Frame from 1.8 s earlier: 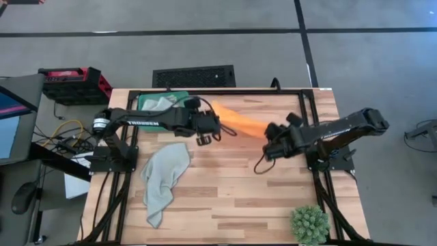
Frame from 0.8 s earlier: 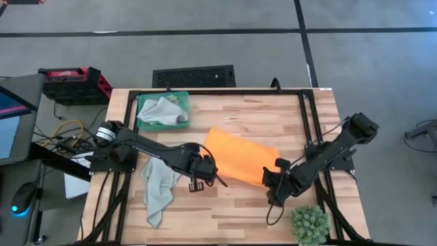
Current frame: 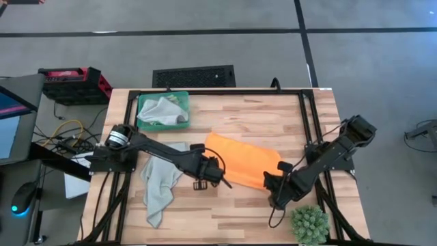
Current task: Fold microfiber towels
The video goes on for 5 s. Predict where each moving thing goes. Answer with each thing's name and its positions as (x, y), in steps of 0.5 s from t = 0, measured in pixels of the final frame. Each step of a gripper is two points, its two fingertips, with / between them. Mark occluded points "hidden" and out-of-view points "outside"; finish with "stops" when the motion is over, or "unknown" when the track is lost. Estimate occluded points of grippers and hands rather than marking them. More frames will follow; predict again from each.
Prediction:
orange microfiber towel: (239, 161) (242, 157) (241, 154) (241, 152) (241, 150) (241, 150) (241, 149) stops
robot's left gripper: (201, 166)/(201, 166) (209, 150)/(209, 150) (212, 139)/(212, 139) (212, 136)/(212, 136) (214, 131)/(215, 134) (215, 139)/(216, 145) (213, 158)/(212, 164) (212, 151)/(212, 157) (210, 152)/(210, 158) (209, 152)/(209, 158) (201, 153)/(201, 153)
robot's right gripper: (274, 185)/(274, 185) (278, 167)/(278, 167) (278, 154)/(278, 154) (278, 154)/(279, 153) (276, 153)/(280, 148) (275, 156)/(281, 149) (273, 167)/(278, 159) (271, 169)/(276, 160) (267, 172)/(271, 162) (260, 171)/(263, 161) (267, 169)/(270, 158)

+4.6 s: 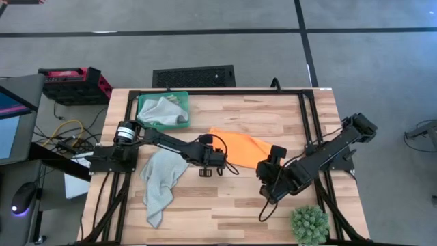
orange microfiber towel: (240, 149) (237, 149) (242, 149) (251, 150) (259, 153) stops
robot's left gripper: (209, 152)/(209, 157) (200, 152)/(200, 152) (217, 149)/(217, 149) (238, 150)/(238, 150) (254, 152)/(254, 152) (260, 153)/(260, 153) (261, 155)/(260, 158) (253, 152)/(252, 159) (237, 160)/(237, 168) (231, 161)/(231, 168) (230, 162)/(230, 168)
robot's right gripper: (259, 171)/(262, 161) (268, 168)/(272, 158) (268, 170)/(272, 159) (268, 167)/(272, 156) (269, 164)/(274, 154) (271, 162)/(276, 152) (271, 162)/(276, 152) (271, 165)/(276, 155) (264, 173)/(266, 163) (255, 177)/(257, 167) (254, 175)/(256, 166)

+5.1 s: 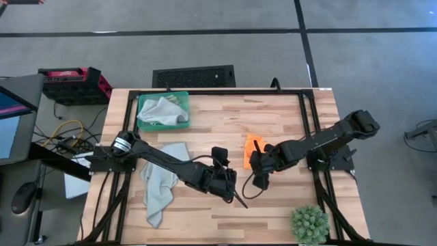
robot's left gripper: (230, 162)/(229, 168) (229, 162)/(229, 168) (229, 162)/(229, 168) (229, 161)/(228, 168) (228, 161)/(228, 168) (228, 161)/(228, 168) (228, 161)/(228, 168) (228, 161)/(228, 168) (241, 165)/(240, 172) (254, 167)/(253, 173) (255, 164)/(254, 170)
robot's right gripper: (255, 174)/(258, 165) (259, 167)/(264, 159) (265, 159)/(271, 151) (253, 168)/(257, 159) (256, 167)/(261, 159) (257, 158)/(263, 151) (269, 154)/(277, 150) (278, 159)/(287, 156) (275, 163)/(283, 157) stops

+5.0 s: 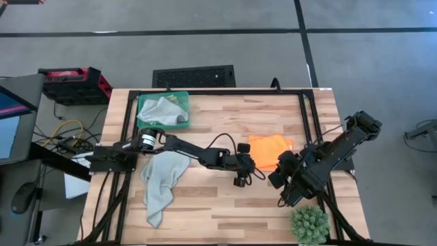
orange microfiber towel: (268, 153) (268, 153) (268, 153) (264, 151) (245, 144) (226, 133) (213, 128) (203, 122) (193, 116) (184, 110) (175, 108)
robot's left gripper: (255, 164)/(254, 170) (255, 165)/(254, 171) (251, 162)/(251, 166) (246, 163)/(246, 164) (225, 152)/(225, 152) (205, 137)/(205, 137) (196, 130)/(196, 130) (188, 110)/(188, 110) (177, 102)/(177, 102) (165, 99)/(165, 99) (152, 103)/(152, 103)
robot's right gripper: (277, 164)/(285, 158) (277, 164)/(285, 157) (277, 164)/(285, 157) (277, 164)/(285, 157) (277, 164)/(285, 157) (277, 164)/(285, 158) (265, 176)/(271, 167) (261, 180)/(265, 170) stops

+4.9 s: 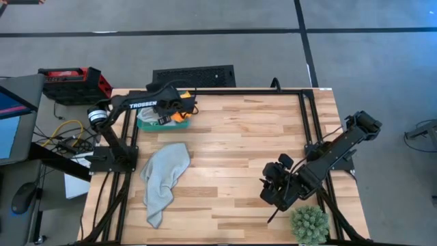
robot's left gripper: (153, 102)/(153, 102) (149, 106)/(149, 106) (148, 108)/(148, 109) (145, 111)/(147, 117) (148, 111)/(151, 117) (168, 114)/(171, 120) (168, 111)/(172, 117) (174, 122)/(178, 128) (170, 159)/(172, 165) (166, 166)/(169, 172) (169, 166)/(171, 172)

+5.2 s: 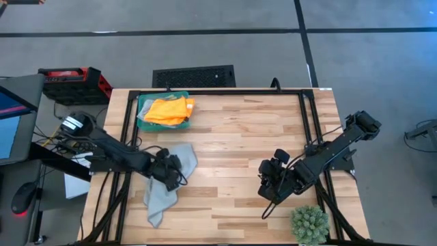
grey microfiber towel: (167, 179) (173, 180) (174, 182) (174, 182) (174, 181) (192, 174) (200, 171) stops
robot's left gripper: (177, 168)/(179, 174) (186, 169)/(187, 175) (178, 170)/(180, 177) (168, 188)/(169, 195) (167, 184)/(169, 190) (184, 175)/(185, 181) (200, 173)/(200, 181) (178, 195)/(179, 203) (172, 197)/(175, 204) (173, 196)/(175, 201) (175, 193)/(175, 193)
robot's right gripper: (258, 176)/(263, 166) (258, 176)/(262, 166) (258, 176)/(262, 166) (258, 176)/(262, 166) (254, 183)/(257, 173) (250, 190)/(251, 179) (250, 190)/(251, 179) (250, 191)/(251, 179) (249, 191)/(251, 179) (249, 191)/(251, 179) (246, 184)/(249, 173)

